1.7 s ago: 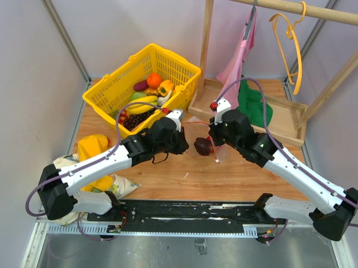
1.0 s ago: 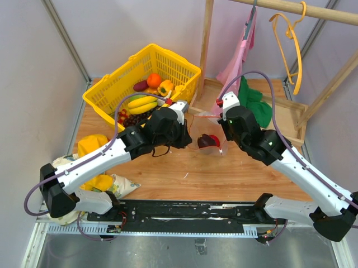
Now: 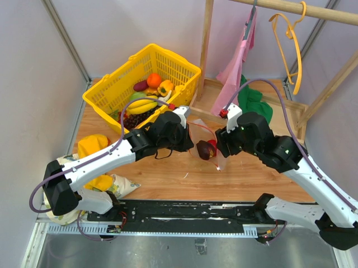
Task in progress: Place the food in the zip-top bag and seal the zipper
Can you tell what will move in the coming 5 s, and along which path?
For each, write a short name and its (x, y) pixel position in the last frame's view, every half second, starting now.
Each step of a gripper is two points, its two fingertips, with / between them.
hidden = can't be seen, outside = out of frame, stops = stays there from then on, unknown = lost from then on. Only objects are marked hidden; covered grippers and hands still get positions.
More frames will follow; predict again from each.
clear zip-top bag with orange zipper: (206, 144) (206, 143) (208, 141) (209, 141) (210, 140) (207, 143) (213, 145) (215, 144) (213, 143) stops
dark maroon apple: (205, 150) (206, 149) (207, 149) (208, 149) (210, 147) (203, 150) (217, 150) (220, 149) (218, 147) stops
bright red round fruit: (211, 147) (212, 146) (214, 146) (215, 144) (216, 140) (207, 144) (219, 142) (222, 140) (221, 140) stops
robot's left gripper: (193, 145)/(193, 145) (193, 145)/(193, 145) (194, 145)/(194, 145) (195, 150)/(195, 150) (192, 147)/(196, 148) (182, 139)/(194, 142) (159, 112)/(174, 114) (137, 100)/(153, 99) (143, 111)/(157, 110) (151, 122)/(162, 121) (156, 125)/(165, 123)
robot's right gripper: (217, 145)/(227, 138) (215, 154)/(221, 151) (222, 137)/(222, 136) (221, 138)/(221, 137) (224, 133)/(225, 133) (221, 137)/(221, 137) (229, 132)/(230, 132) (235, 130)/(235, 129) (233, 131)/(234, 131) stops

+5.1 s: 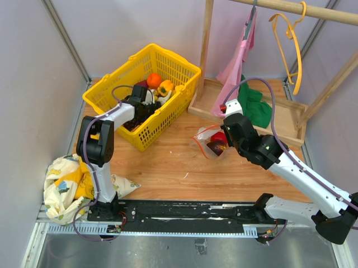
small dark plum: hidden hidden hidden hidden (176, 120) (198, 136) hidden hidden hidden hidden (200, 152)
robot's left gripper: (157, 125)/(165, 124) (152, 122)/(159, 122) (137, 110)/(146, 109) (142, 102)/(151, 102) (176, 112)/(184, 116) (204, 135)/(210, 142) (209, 138)/(216, 145) (195, 137)/(203, 142) (188, 134)/(203, 141) (190, 134)/(206, 142) (187, 142)/(197, 157)
robot's right gripper: (231, 131)/(231, 131) (231, 131)/(231, 131) (230, 132)/(230, 132) (228, 133)/(228, 133) (227, 133)/(227, 133) (226, 133)/(227, 133) (223, 133)/(223, 133) stops

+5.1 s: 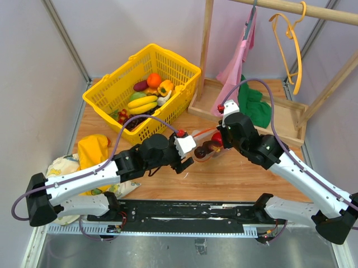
clear zip-top bag with orange zipper: (209, 144) (208, 145) (207, 145) (209, 150) (214, 150) (214, 147) (214, 145) (213, 145) stops
dark maroon apple: (211, 147) (211, 147) (210, 147) (203, 158) (206, 158) (206, 154) (206, 150) (207, 150) (207, 150) (206, 149) (204, 149)
bright red round fruit: (219, 139) (219, 139) (219, 138) (211, 156) (220, 155) (220, 152) (220, 149) stops
small dark plum: (200, 152) (200, 152) (200, 152) (200, 163) (209, 164) (211, 158) (213, 154) stops
robot's left gripper: (186, 145)/(194, 161) (192, 148)/(193, 165) (194, 157)/(194, 158) (204, 154)/(204, 154) (205, 158)/(205, 158) (206, 153)/(206, 153) (202, 149)/(203, 154) (188, 123)/(200, 141) (149, 92)/(170, 100) (128, 95)/(147, 94) (117, 105)/(134, 104)
robot's right gripper: (222, 134)/(222, 134) (222, 134)/(222, 134) (221, 135)/(221, 135) (230, 133)/(230, 133) (230, 134)/(230, 134) (229, 133)/(229, 133) (230, 132)/(230, 132) (230, 131)/(230, 131) (230, 131)/(230, 131) (228, 131)/(229, 131) (226, 132)/(226, 132)

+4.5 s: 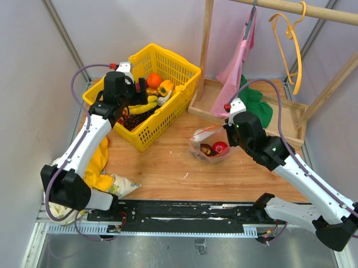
robot's left gripper: (128, 95)/(147, 94) (117, 105)/(135, 104) (112, 110)/(124, 109) (112, 118)/(120, 117) (115, 116)/(115, 116) (113, 106)/(114, 106) (113, 113)/(119, 113) (114, 110)/(118, 110) (116, 110)/(116, 110) (114, 102)/(114, 102) (111, 114)/(121, 114)

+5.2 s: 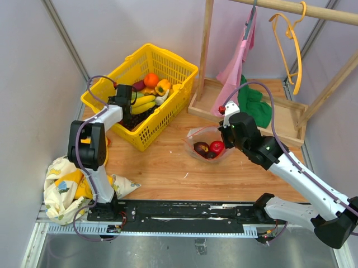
robot's left gripper: (111, 116)/(122, 116) (113, 121)/(124, 120) (120, 118)/(120, 118) (115, 107)/(115, 107) (112, 113)/(120, 110) (110, 114)/(120, 104) (113, 113)/(120, 104) (115, 113)/(124, 105) (122, 110)/(134, 105) (141, 119)/(153, 117) (143, 126)/(154, 122)

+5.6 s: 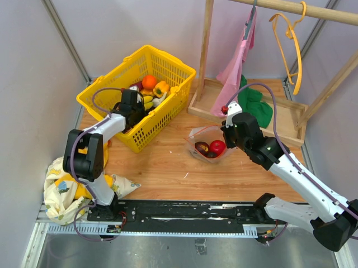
black grape bunch: hidden (143, 116) hidden hidden hidden hidden (144, 109) (136, 107) (133, 105) (144, 103) (170, 108)
yellow bananas: (139, 106) (139, 106) (139, 105) (138, 104) (138, 104) (138, 103) (135, 105) (133, 106) (132, 108) (129, 110) hidden
red berry cluster with leaves: hidden hidden hidden (119, 111) (120, 110) (120, 110) hidden hidden (119, 118) (117, 119) hidden
robot's left gripper: (147, 117)/(147, 117) (143, 103)/(144, 103) (144, 120)/(153, 115) (146, 114)/(155, 107) (145, 117)/(155, 110) (149, 113)/(150, 113) (144, 107)/(144, 107) (133, 93)/(133, 93) (128, 86)/(128, 86) (144, 83)/(144, 83) (175, 91)/(175, 92)

